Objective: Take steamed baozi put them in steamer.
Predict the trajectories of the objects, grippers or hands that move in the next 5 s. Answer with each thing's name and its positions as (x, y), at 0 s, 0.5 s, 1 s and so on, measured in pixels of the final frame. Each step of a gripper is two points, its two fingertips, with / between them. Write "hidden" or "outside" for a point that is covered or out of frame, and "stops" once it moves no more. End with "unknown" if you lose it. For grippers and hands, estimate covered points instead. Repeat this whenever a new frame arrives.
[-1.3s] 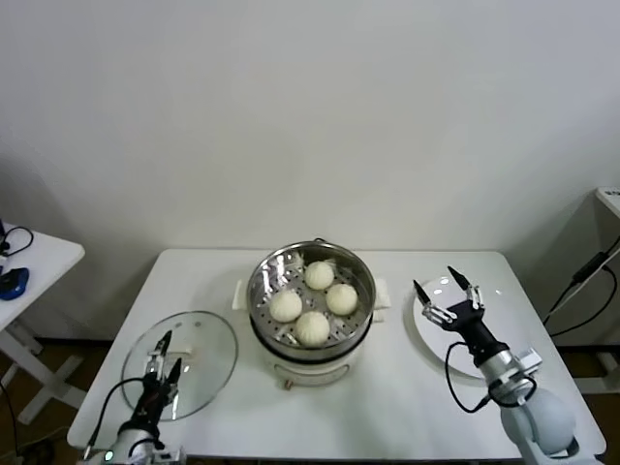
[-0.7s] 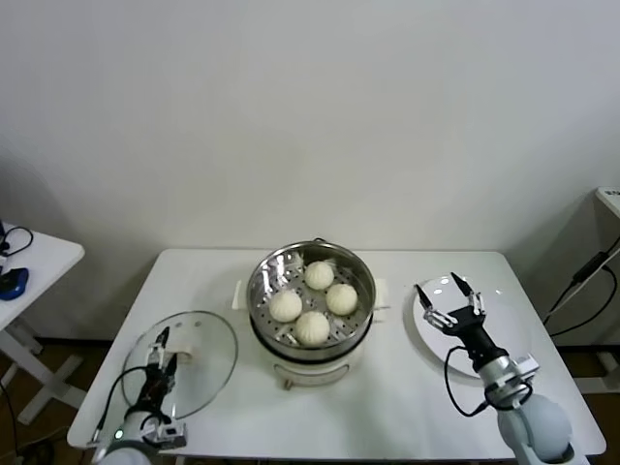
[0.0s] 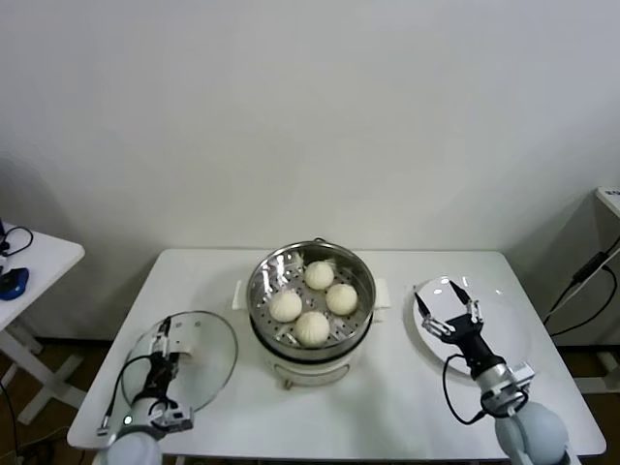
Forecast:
glass lid with white handle: (180, 364) (180, 364) (166, 359) (152, 353) (138, 348) (141, 323) (202, 298) (265, 283) (300, 285) (310, 288) (311, 292)
robot's left gripper: (166, 319)/(175, 344) (169, 317)/(178, 338) (174, 327)/(177, 333) (163, 326)/(164, 328) (131, 311)/(133, 313) (120, 288)/(122, 290) (180, 263)/(182, 265) (251, 244)/(252, 246) (294, 244)/(295, 247) (304, 244)/(304, 246) (305, 250)/(305, 252)
robot's right gripper: (455, 283)/(420, 293) (452, 286)/(416, 297) (451, 286)/(416, 297) (458, 289)/(423, 299) (467, 298)/(432, 307) (462, 312)/(428, 321) (457, 310)/(423, 320) (455, 309)/(421, 318) (463, 306)/(429, 315) stops

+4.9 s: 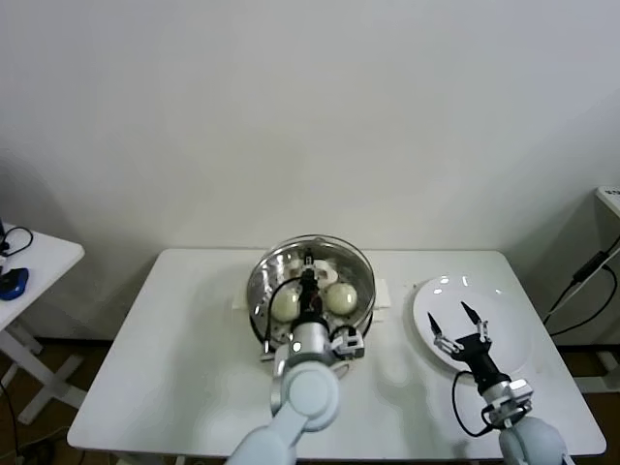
robot's left gripper: (306, 249)/(306, 252) (306, 252)/(306, 254) (309, 253)/(309, 256) (307, 254)/(308, 256) (309, 253)/(309, 256) (309, 256)/(309, 258) (307, 254)/(308, 260) (303, 244)/(306, 266) (298, 244)/(305, 273) (292, 248)/(305, 279) (252, 256)/(276, 286)

